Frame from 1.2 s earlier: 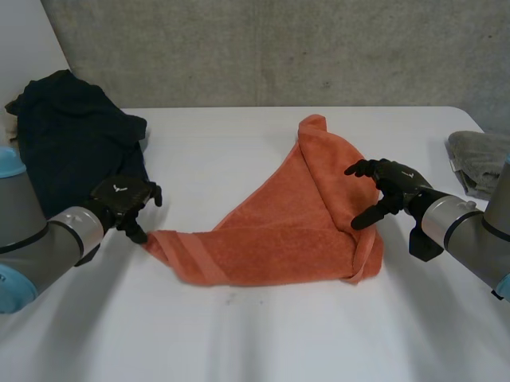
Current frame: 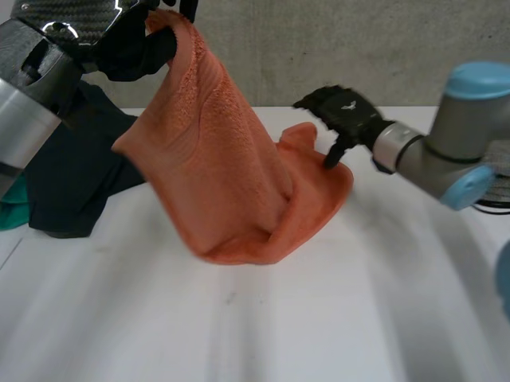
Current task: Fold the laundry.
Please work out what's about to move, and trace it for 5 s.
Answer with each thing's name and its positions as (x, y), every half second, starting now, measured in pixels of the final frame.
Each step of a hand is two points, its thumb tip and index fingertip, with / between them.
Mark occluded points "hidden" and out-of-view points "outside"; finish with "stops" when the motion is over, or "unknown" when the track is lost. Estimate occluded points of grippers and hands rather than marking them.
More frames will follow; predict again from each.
orange towel: (227, 167) (234, 105) (265, 127) (311, 207) (320, 208) (315, 207) (303, 188) (290, 70) (284, 145) (280, 179) (279, 181)
left robot hand: (171, 33)/(170, 4) (140, 12)/(142, 1) (138, 84)/(152, 63) (155, 216)/(186, 169) (173, 195)/(186, 149) (171, 234)/(181, 213) (143, 174)/(156, 155) outside (150, 223)/(162, 201) (140, 222)/(152, 189) (135, 230)/(145, 202)
right robot hand: (328, 166)/(293, 106) (347, 87)/(335, 56) (352, 119)/(340, 82) (347, 224)/(319, 159) (418, 265)/(399, 202) (432, 251)/(420, 228) (451, 185)/(434, 165) outside (414, 213)/(400, 193) (420, 221)/(406, 199) (423, 223)/(408, 201)

